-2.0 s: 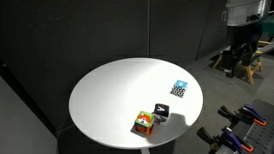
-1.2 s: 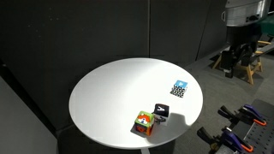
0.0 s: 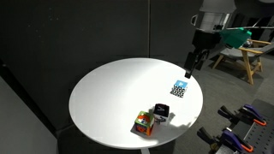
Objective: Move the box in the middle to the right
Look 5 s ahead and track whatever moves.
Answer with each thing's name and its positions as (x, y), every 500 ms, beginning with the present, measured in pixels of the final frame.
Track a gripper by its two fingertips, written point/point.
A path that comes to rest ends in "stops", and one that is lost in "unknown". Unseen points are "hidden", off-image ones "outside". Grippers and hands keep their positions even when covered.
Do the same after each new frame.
gripper: (198, 70)/(188, 77) (185, 77)/(177, 86) (177, 83)/(172, 94) (175, 86)/(172, 98) (175, 86)/(172, 98) (173, 88)/(171, 101) (169, 93)/(169, 105) (168, 98)/(168, 111) (166, 99)/(166, 112) (166, 102)/(166, 115) (165, 103)/(165, 116)

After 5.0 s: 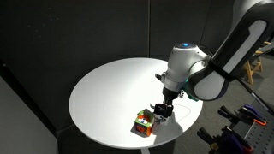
black and white soft cube with letter A: (161, 114) (161, 114) (161, 114) (161, 114) (162, 107) (165, 98) (168, 92) (169, 90) (169, 89) (169, 88) (170, 85)
gripper: (165, 103)/(165, 116) (164, 104)/(165, 116) (164, 105)/(164, 116) (163, 108)/(163, 113) (164, 102)/(163, 105) (169, 93)/(167, 95) (172, 88)/(169, 89) (172, 88)/(169, 88) (172, 88)/(169, 88) (172, 85)/(169, 85) (172, 83)/(169, 82)

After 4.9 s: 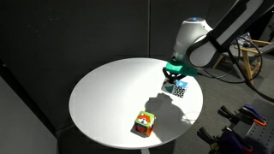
black and white soft cube with letter A: (170, 86) (170, 84) (170, 82) (170, 82) (170, 82) (170, 86) (170, 90) (172, 94) (171, 95) (170, 97) (170, 98)
gripper: (172, 83)/(169, 82) (172, 80)/(170, 79) (173, 79)/(171, 78) (173, 80)/(171, 78) (173, 80)/(171, 78) (172, 82)/(170, 81) (173, 87)/(171, 85) (175, 92)/(172, 89) (179, 94)/(168, 86) (183, 93)/(168, 87) (189, 91)/(172, 89)

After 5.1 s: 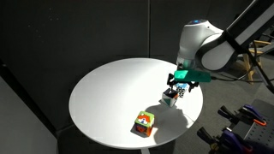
gripper: (189, 91)/(173, 90) (186, 89)/(171, 92) (185, 87)/(172, 92) (185, 87)/(171, 92) (181, 87)/(169, 94) (182, 88)/(171, 95) (187, 80)/(176, 88) (193, 73)/(182, 80) (203, 66)/(192, 73) (211, 58)/(202, 66) (213, 58)/(206, 66)

